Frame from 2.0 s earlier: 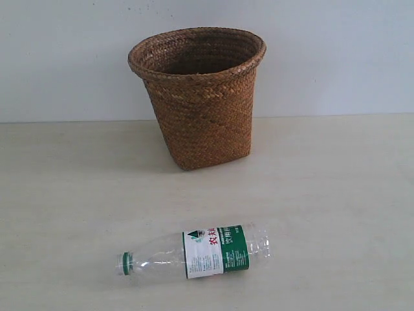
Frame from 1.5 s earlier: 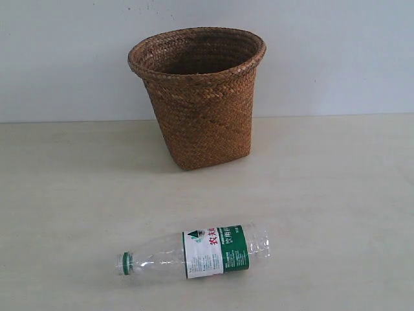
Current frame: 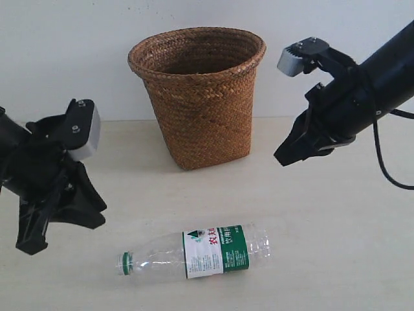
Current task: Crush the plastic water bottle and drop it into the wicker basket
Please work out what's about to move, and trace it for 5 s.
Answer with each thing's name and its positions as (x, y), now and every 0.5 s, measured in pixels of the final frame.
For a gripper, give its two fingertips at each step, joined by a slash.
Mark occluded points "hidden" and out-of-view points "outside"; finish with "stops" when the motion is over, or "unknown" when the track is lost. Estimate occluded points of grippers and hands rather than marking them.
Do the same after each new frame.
robot's left gripper: (102, 210)/(101, 221) (123, 228)/(112, 275) (134, 233)/(128, 277) (140, 237)/(136, 279) (141, 250)/(139, 272) (141, 250)/(139, 272) (141, 250)/(139, 272) (142, 255)/(141, 276) stops
robot's right gripper: (277, 159)/(277, 159) (236, 192)/(236, 191) (233, 204)/(233, 204) (233, 207)/(233, 207) (232, 214)/(232, 214) (189, 230)/(189, 230) (194, 250)/(194, 250) (203, 261)/(203, 261) (209, 241)/(209, 241) (224, 235)/(224, 235) (225, 257)/(225, 257)

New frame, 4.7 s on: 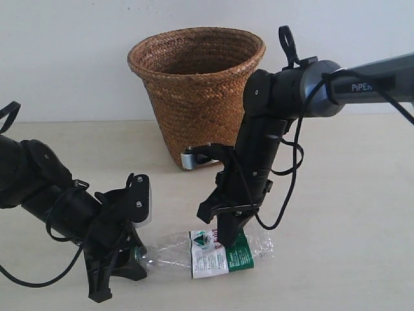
clear plastic water bottle: (203, 255) (202, 257) (203, 254) (203, 219) (203, 167) (204, 114) (206, 111) (207, 115) stops
robot's left gripper: (142, 256)/(141, 278) (142, 256)/(141, 278) (142, 257)/(141, 278) (146, 244)/(144, 267) (167, 95)/(174, 114) outside/(180, 41) (145, 6)/(147, 8) (74, 43)/(77, 45) outside (164, 127)/(165, 131) (42, 180)/(44, 182)
robot's right gripper: (226, 243)/(226, 243) (224, 260)/(224, 260) (224, 238)/(224, 238) (309, 152)/(309, 152) (343, 168)/(343, 168) (337, 168)/(338, 168) (336, 160)/(336, 160) (408, 179)/(408, 179) outside outside outside

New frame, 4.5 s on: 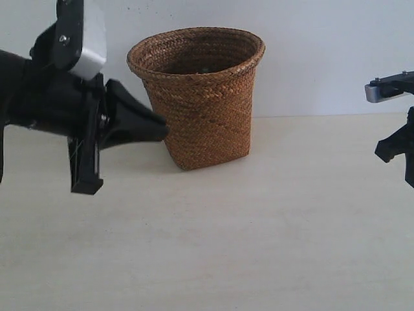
robot's left gripper: (164, 127)/(165, 131) (42, 180)/(44, 182) outside outside outside outside outside outside outside stops

